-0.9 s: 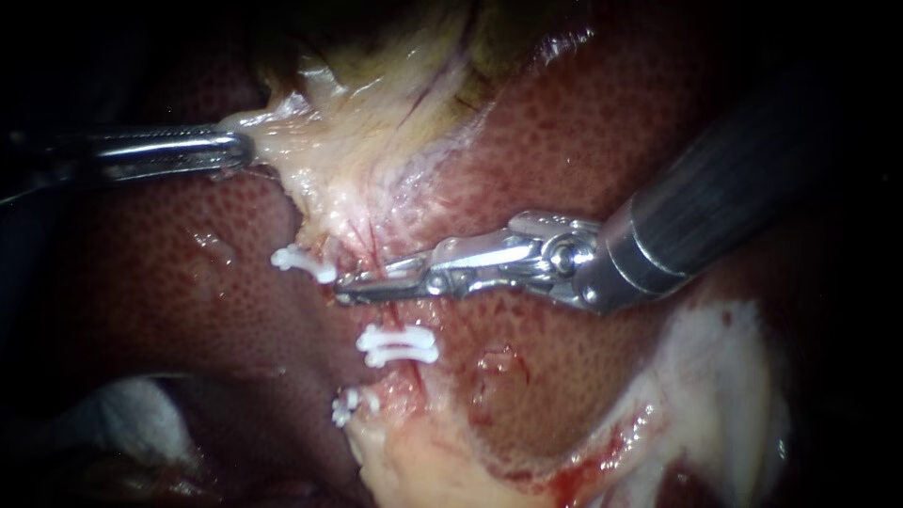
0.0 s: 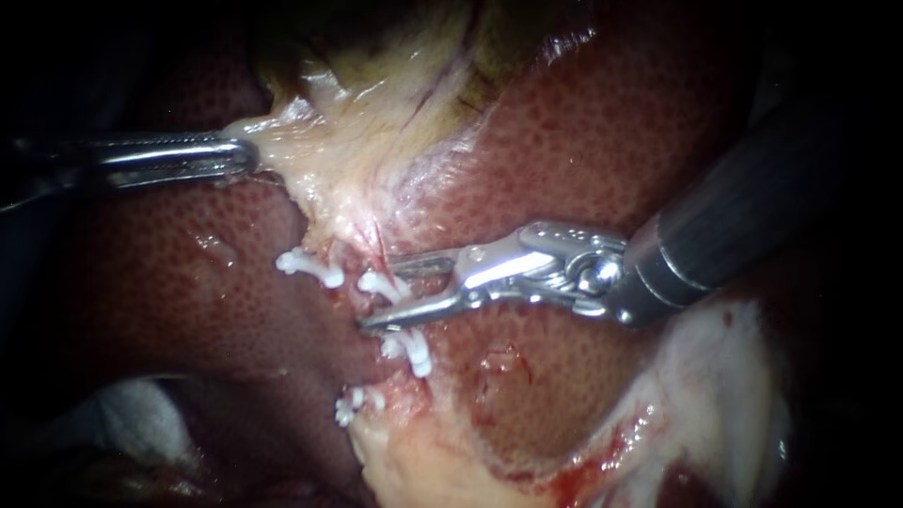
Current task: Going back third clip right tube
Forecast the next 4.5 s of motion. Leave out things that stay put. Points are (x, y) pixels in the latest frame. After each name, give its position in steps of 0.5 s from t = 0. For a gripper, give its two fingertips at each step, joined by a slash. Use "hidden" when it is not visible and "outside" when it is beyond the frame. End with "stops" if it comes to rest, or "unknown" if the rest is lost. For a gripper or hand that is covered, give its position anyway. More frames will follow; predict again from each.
white surgical clip: (385, 288) (386, 294) (374, 296) (372, 302) (387, 296) (388, 289) (392, 291) (399, 292) (429, 292) (451, 294)
gallbladder: (391, 99) (391, 99) (391, 99) (391, 99) (392, 100) (392, 100) (393, 101) (398, 102) (415, 104) (426, 104)
left gripper: (250, 143)/(254, 162) (251, 144)/(255, 162) (252, 146)/(256, 164) (254, 148)/(258, 167) (255, 151)/(258, 169) (255, 151)/(258, 171) (257, 153)/(261, 173) (265, 159)/(269, 178) (329, 192)/(333, 209) (381, 202)/(385, 217)
right gripper: (378, 268)/(360, 325) (405, 261)/(391, 321) (392, 263)/(376, 323) (371, 278)/(350, 341) (371, 270)/(363, 330) (411, 250)/(408, 306) (496, 237)/(500, 308) (549, 229)/(555, 306) (545, 243)/(552, 323) (543, 241)/(549, 323)

